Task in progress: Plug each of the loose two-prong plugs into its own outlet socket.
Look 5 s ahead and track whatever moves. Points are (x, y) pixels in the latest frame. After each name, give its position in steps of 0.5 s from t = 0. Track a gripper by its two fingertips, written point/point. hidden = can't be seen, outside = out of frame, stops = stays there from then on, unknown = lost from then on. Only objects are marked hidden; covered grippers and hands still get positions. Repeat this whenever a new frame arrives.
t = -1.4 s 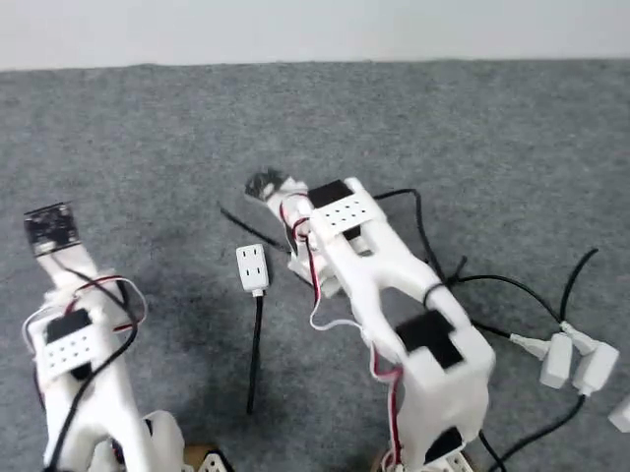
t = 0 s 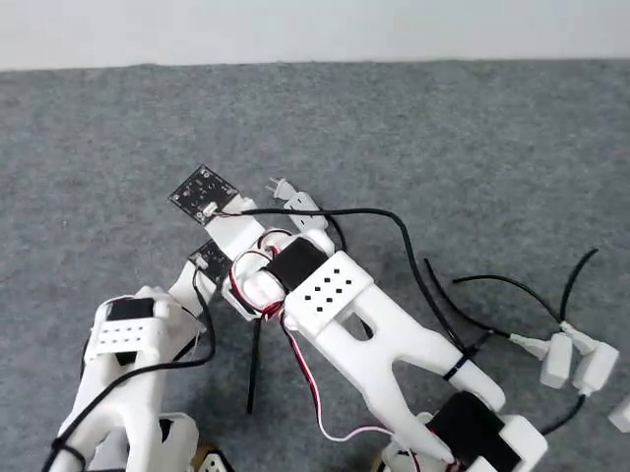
left gripper: (211, 292)/(220, 300) (191, 293)/(203, 299) (172, 293)/(186, 298) (156, 294)/(172, 298) (157, 294)/(173, 298) (157, 295)/(173, 299) (157, 295)/(173, 299) (155, 293)/(171, 296) (153, 291)/(169, 294) (150, 291)/(166, 294) (147, 292)/(163, 294)
right gripper: (241, 272)/(255, 261) (243, 268)/(257, 256) (245, 263)/(259, 252) (246, 259)/(261, 249) (244, 264)/(258, 253) (240, 276)/(254, 264) (238, 280)/(252, 269) (281, 266)/(296, 256) (427, 265)/(445, 265) (436, 254)/(457, 254) (405, 240)/(430, 237)

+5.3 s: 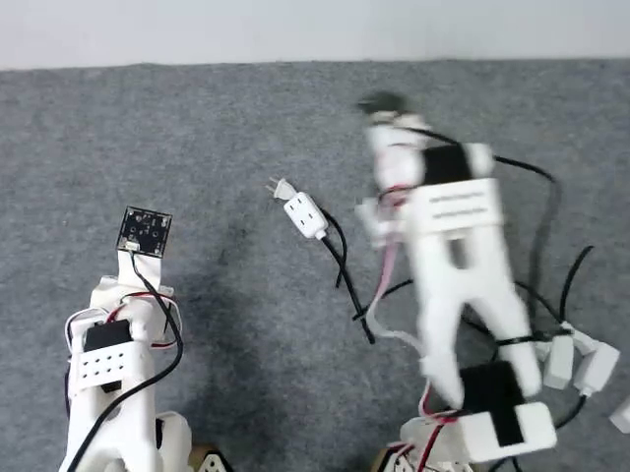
white outlet socket with black cord: (306, 215) hidden hidden hidden (264, 265) (270, 270) (274, 274) (275, 274) (276, 274) (279, 274) (284, 274)
left gripper: (146, 292)/(161, 294) (146, 292)/(161, 294) (146, 292)/(161, 294) (146, 292)/(162, 294) (146, 292)/(163, 294) (146, 292)/(172, 292) (167, 288)/(200, 286) (203, 282)/(238, 276) (240, 275)/(275, 267) (259, 273)/(293, 267) (267, 275)/(299, 272)
right gripper: (387, 231)/(413, 226) (352, 228)/(377, 219) (316, 226)/(341, 211) (285, 232)/(310, 218) (261, 251)/(288, 248) (252, 259)/(282, 257) (268, 249)/(298, 244) (293, 232)/(322, 227) (319, 214)/(345, 210) (334, 207)/(358, 203) (341, 207)/(365, 203)

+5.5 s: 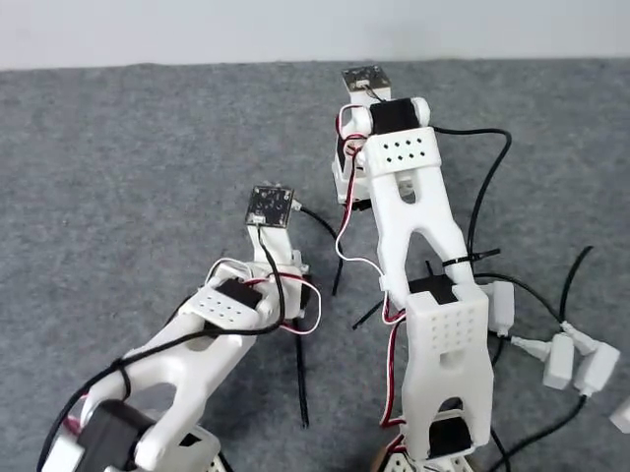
white two-prong plug with black cord: (282, 197) (282, 197) (282, 197) (284, 208) (285, 219) (300, 238) (338, 266) (375, 295) (389, 307) stops
left gripper: (275, 276)/(305, 277) (212, 259)/(252, 253) (157, 254)/(190, 248) (157, 253)/(190, 247) (157, 253)/(189, 246) stops
right gripper: (348, 206)/(372, 203) (334, 232)/(356, 227) (317, 220)/(335, 209) (329, 228)/(343, 219) (340, 235)/(351, 228) (354, 242)/(362, 236) (370, 248)/(379, 243) (386, 253)/(395, 251) (393, 262)/(403, 260) (393, 274)/(406, 271) (393, 285)/(409, 281)

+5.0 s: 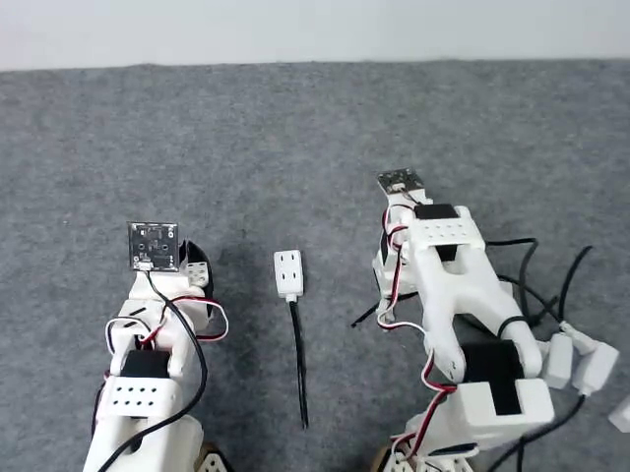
white two-prong plug with black cord: (385, 309) (385, 309) (383, 309) (376, 308) (373, 308) (369, 308) (370, 309) (370, 310) (372, 311) (374, 313) (380, 316)
right gripper: (393, 285)/(409, 281) (390, 280)/(409, 275) (387, 278)/(409, 273) (382, 287)/(406, 283) (376, 289)/(401, 288) (371, 293)/(395, 292) (370, 294)/(394, 293) (369, 295)/(394, 295) (368, 296)/(393, 297) (366, 297)/(392, 299) (369, 302)/(394, 304)

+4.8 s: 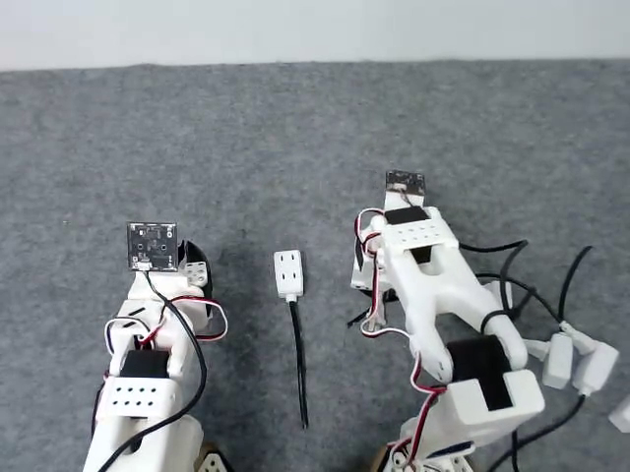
white two-prong plug with black cord: (375, 314) (379, 314) (378, 314) (377, 314) (377, 314) (377, 313) (373, 300) hidden hidden hidden hidden
left gripper: (156, 250)/(186, 242) (156, 250)/(186, 242) (156, 250)/(186, 242) (156, 250)/(186, 242) (156, 250)/(186, 242) (156, 250)/(186, 242) (173, 262)/(197, 261) (191, 287)/(204, 295) (201, 311)/(211, 320) (211, 314)/(220, 324) (195, 286)/(208, 292)
right gripper: (365, 298)/(391, 300) (369, 300)/(394, 300) (369, 297)/(394, 296) (369, 297)/(393, 296) (369, 301)/(391, 300) (370, 307)/(387, 305) (366, 293)/(383, 290) (326, 277)/(341, 268) (293, 291)/(307, 279) (288, 295)/(300, 283) (301, 266)/(314, 255)

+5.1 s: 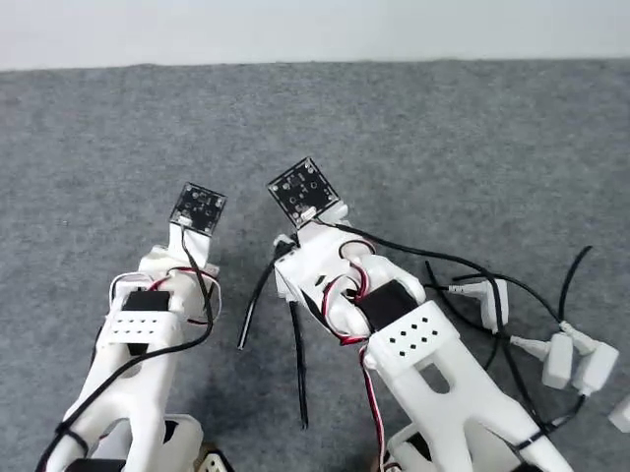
white two-prong plug with black cord: hidden hidden (334, 317) (338, 302) (340, 298) (340, 298) (339, 301) (335, 305) (338, 305) (342, 305) (346, 306)
left gripper: (191, 279)/(205, 284) (189, 279)/(203, 284) (176, 275)/(190, 280) (177, 274)/(190, 280) (203, 290)/(215, 298) (208, 295)/(219, 304) stops
right gripper: (304, 259)/(318, 248) (302, 265)/(316, 254) (318, 304)/(332, 293) (329, 277)/(343, 267) (329, 272)/(349, 263) (330, 282)/(352, 273) (336, 292)/(358, 283) (339, 295)/(362, 285) (306, 287)/(329, 276) (319, 293)/(342, 283) (333, 300)/(355, 291)

